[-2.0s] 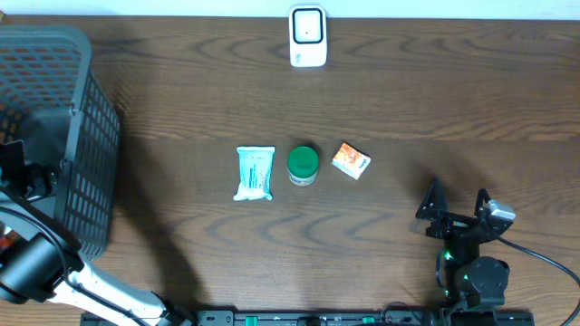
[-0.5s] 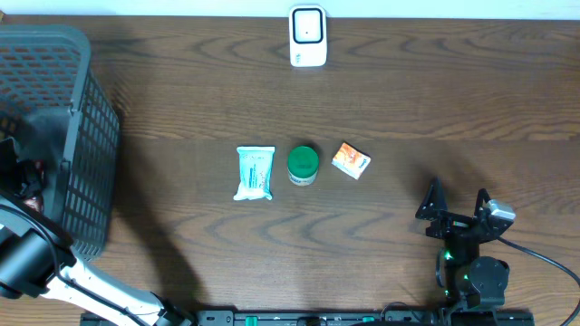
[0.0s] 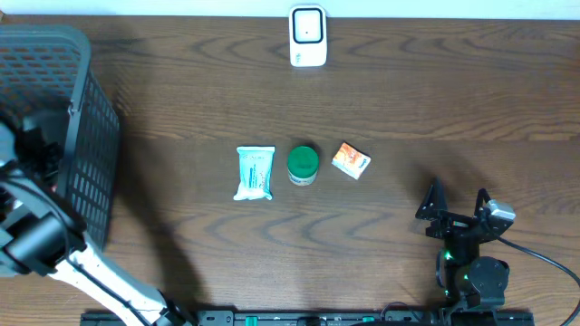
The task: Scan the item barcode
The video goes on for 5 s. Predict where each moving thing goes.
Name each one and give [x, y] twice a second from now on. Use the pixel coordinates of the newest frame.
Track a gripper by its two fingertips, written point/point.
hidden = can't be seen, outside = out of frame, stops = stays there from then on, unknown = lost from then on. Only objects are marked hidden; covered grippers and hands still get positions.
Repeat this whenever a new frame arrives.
red-brown candy bar: [43, 177] [16, 139] [22, 76] [170, 78] [218, 105] [221, 138] [221, 153] stops
robot's left gripper: [63, 181]/[65, 180] [15, 131]/[17, 130] [32, 64]/[35, 63] [197, 75]/[199, 75] [223, 99]/[225, 99] [224, 135]/[225, 134] [202, 144]/[240, 135] [84, 24]/[154, 10] outside/[83, 78] outside/[80, 80] outside/[52, 120]
robot's right gripper: [436, 178]/[480, 189] [436, 178]/[480, 189] [436, 178]/[480, 189] [436, 178]/[480, 189] [436, 178]/[480, 189] [436, 178]/[480, 189] [436, 178]/[480, 189] [440, 177]/[483, 189] [399, 188]/[432, 188] [343, 191]/[386, 184] [313, 179]/[337, 148]

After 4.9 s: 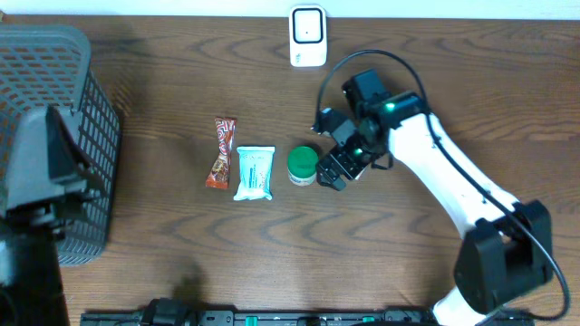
white jar with green lid: [303, 166] [303, 165] [303, 165] [304, 162] [311, 157] [314, 156] [314, 156] hidden hidden hidden [308, 150]
robot's left gripper: outside/[56, 111] outside/[49, 126] outside/[49, 126] outside/[56, 125] stops
robot's right gripper: [319, 181]/[346, 154] [291, 174]/[305, 134] [298, 185]/[308, 148] [300, 176]/[312, 154] [298, 161]/[327, 156] [282, 156]/[326, 158] [302, 167]/[328, 133] [312, 177]/[323, 139] [314, 173]/[323, 146] [308, 171]/[326, 155] [287, 152]/[326, 154]

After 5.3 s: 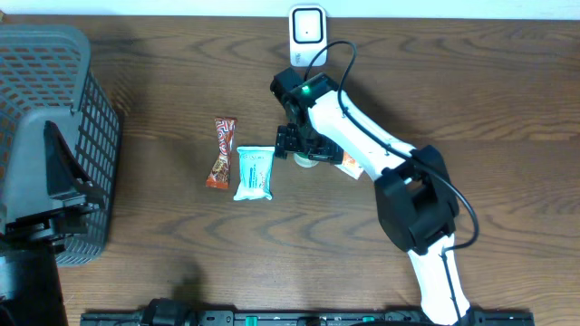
robot's left gripper: outside/[55, 123] outside/[57, 122] outside/[57, 121] outside/[59, 120] outside/[58, 120] outside/[58, 120] outside/[58, 120] outside/[58, 120] outside/[58, 120] outside/[51, 124] outside/[33, 151]
robot's right gripper: [287, 157]/[328, 162] [296, 151]/[328, 122] [306, 159]/[324, 122] [301, 167]/[315, 134] [303, 157]/[321, 140] [279, 143]/[318, 150] [282, 148]/[324, 150] [288, 142]/[327, 125] [288, 156]/[323, 138] [288, 154]/[318, 138] [291, 153]/[316, 144]

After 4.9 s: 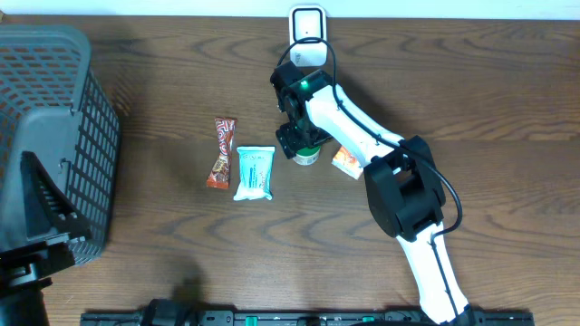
white jar with green lid: [305, 147] [309, 152] hidden hidden hidden hidden hidden [506, 77] [546, 129] [564, 183] [565, 199]
robot's left gripper: outside/[33, 151] outside/[34, 151] outside/[35, 151] outside/[34, 151] outside/[22, 149] outside/[26, 150] outside/[26, 150] outside outside outside outside
robot's right gripper: [291, 153]/[318, 142] [296, 159]/[320, 150] [284, 104]/[309, 95] [278, 24]/[305, 16] [293, 7]/[318, 1] [287, 9]/[312, 3] [317, 14]/[345, 3] [474, 60]/[508, 64] [548, 125]/[577, 141] [563, 184]/outside [563, 173]/outside

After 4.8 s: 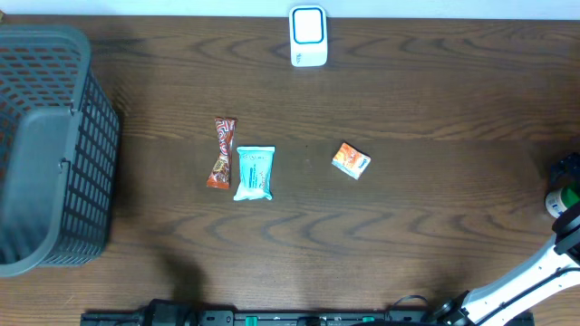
small orange and white packet: [351, 160] [351, 160] [351, 160] [351, 160] [351, 161] [351, 162] [350, 163] [348, 164] [348, 164] [348, 164] [351, 173]
robot's right gripper: [558, 182]/outside outside [500, 106]/[519, 121] [367, 147]/[367, 147] [357, 157]/[357, 157] [351, 160]/[351, 160] [347, 152]/[347, 152] [340, 165]/[340, 165] [351, 131]/[351, 131] [353, 132]/[353, 132] [332, 159]/[332, 159]

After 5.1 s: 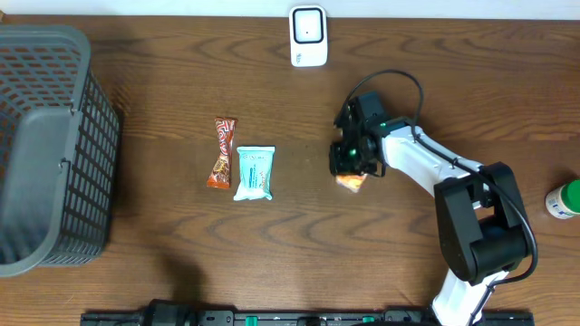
small orange and white packet: [352, 175] [354, 172] [355, 174] [355, 174] [355, 174] [355, 174] [354, 174] [353, 175] [352, 166] [349, 146] [346, 125]
robot's right gripper: [332, 171]/[332, 171] [351, 206]/[351, 206] [344, 168]/[388, 166] [340, 160]/[377, 188] [342, 146]/[362, 185] [338, 158]/[356, 193] [339, 165]/[359, 188] [333, 170]/[367, 186] [344, 168]/[374, 179] [346, 168]/[372, 177] [331, 114]/[360, 119]

